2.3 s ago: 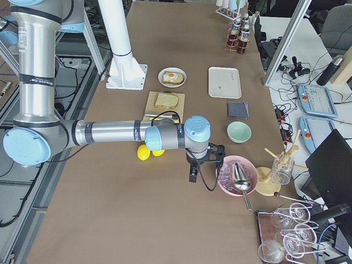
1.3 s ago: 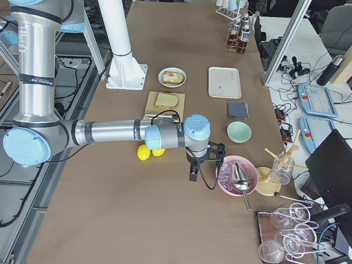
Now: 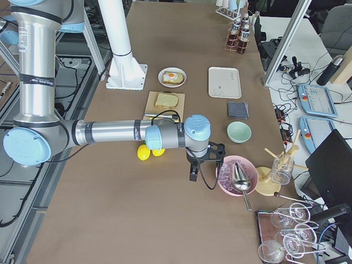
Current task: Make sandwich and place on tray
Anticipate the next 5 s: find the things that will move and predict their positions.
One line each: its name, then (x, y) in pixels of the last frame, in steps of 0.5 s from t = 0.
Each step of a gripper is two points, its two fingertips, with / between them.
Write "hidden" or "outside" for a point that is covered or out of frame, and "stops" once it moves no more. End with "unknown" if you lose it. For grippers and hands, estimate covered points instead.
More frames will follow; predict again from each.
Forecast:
robot's left gripper: outside outside outside outside outside outside outside outside outside (217, 2)/(212, 5) (215, 4)/(212, 6)
robot's right gripper: (197, 159)/(194, 178) (196, 160)/(193, 179) (195, 160)/(192, 179) (196, 160)/(193, 179) (196, 160)/(192, 179) (195, 160)/(192, 179) (196, 159)/(192, 178) (199, 154)/(196, 172) (212, 115)/(212, 131) (204, 83)/(204, 97) (196, 78)/(195, 92)

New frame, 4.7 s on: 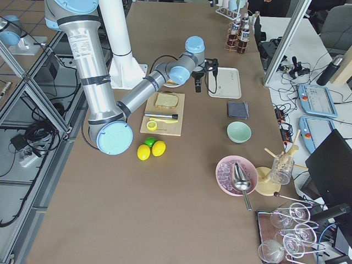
plain bread slice: (167, 101) (167, 101) (167, 101) (167, 101) (167, 101) (167, 101) (167, 101) (167, 100) (167, 100) (167, 95) (169, 89)
robot's right gripper: (199, 79)/(199, 92) (195, 78)/(194, 92) (188, 80)/(186, 93) (178, 88)/(176, 101) (170, 91)/(168, 103) (167, 97)/(165, 108) (166, 99)/(165, 109) (166, 102)/(165, 110) (166, 103)/(166, 106) (166, 101)/(166, 102) (171, 91)/(171, 92)

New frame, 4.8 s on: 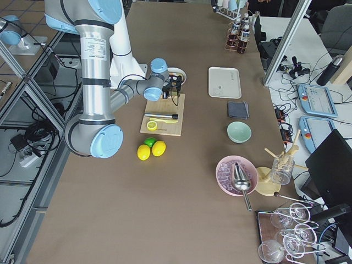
plain bread slice: (168, 91) (171, 85) (174, 79) (173, 76) stops
robot's left gripper: (216, 9)/(215, 12) (217, 10)/(215, 12) (217, 11)/(216, 13) (217, 11)/(216, 14) (218, 11)/(217, 14) (218, 12)/(217, 15) (218, 12)/(217, 15) (218, 12)/(217, 15) (218, 12)/(217, 15) (218, 14)/(217, 17) (212, 25)/(212, 27)
robot's right gripper: (169, 95)/(169, 95) (173, 84)/(173, 84) (176, 76)/(176, 77) (172, 71)/(172, 71) (172, 73)/(172, 73) (171, 75)/(170, 75) (170, 75)/(170, 75) (171, 76)/(170, 77) (174, 69)/(172, 79) (184, 65)/(181, 78) (199, 75)/(197, 89)

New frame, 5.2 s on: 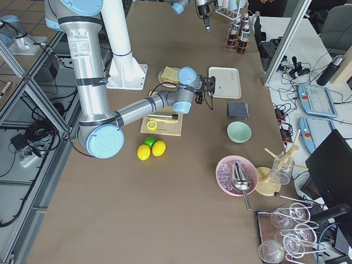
robot's left gripper: (208, 30)/(208, 32) (201, 37)/(202, 39) (188, 49)/(188, 52) (175, 59)/(174, 62) (174, 62)/(173, 65) (174, 66)/(173, 68) (175, 67)/(174, 69) (175, 67)/(175, 69) stops
robot's right gripper: (203, 86)/(202, 101) (208, 109)/(208, 124) (209, 131)/(212, 146) (205, 145)/(209, 162) (203, 147)/(207, 164) (203, 148)/(206, 164) (204, 147)/(207, 163) stops

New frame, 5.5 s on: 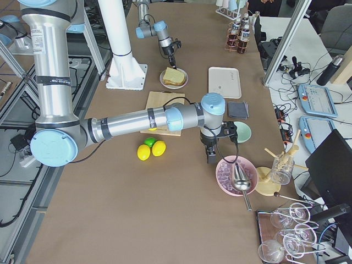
plain bread slice: (174, 75) (179, 73) (184, 71) (194, 70) (207, 70) (217, 72) (227, 74) (227, 76) stops
white plate with egg toast: (174, 79) (179, 77) (183, 75) (193, 73) (206, 73) (217, 74) (226, 77) (227, 79) stops
robot's left gripper: (176, 69)/(176, 69) (178, 68)/(178, 68) (182, 66)/(182, 66) (187, 65)/(187, 65) (200, 65)/(200, 65) (213, 67)/(213, 67) (219, 70)/(220, 70) (219, 71)/(219, 71) (217, 71)/(219, 72) (218, 64)/(223, 66) (216, 53)/(219, 56)
robot's right gripper: (206, 146)/(209, 162) (206, 146)/(209, 162) (207, 145)/(210, 161) (207, 145)/(210, 161) (208, 144)/(210, 161) (208, 144)/(211, 161) (209, 143)/(211, 160) (209, 143)/(211, 160) (210, 142)/(213, 158) (212, 140)/(215, 156) (213, 139)/(215, 156)

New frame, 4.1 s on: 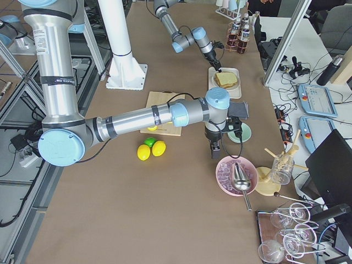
robot's left gripper: (217, 70)/(220, 72) (218, 60)/(224, 62) (215, 50)/(217, 53) (215, 38)/(214, 41) (216, 25)/(215, 29) (216, 6)/(213, 11) outside/(208, 2) outside outside stops
robot's right gripper: (211, 141)/(213, 158) (213, 139)/(215, 155) (212, 140)/(215, 156) (212, 144)/(214, 161) (208, 153)/(209, 171) (199, 163)/(200, 183) (190, 169)/(190, 189) (191, 167)/(192, 188) (192, 166)/(193, 186) (193, 165)/(194, 186) (197, 163)/(197, 184)

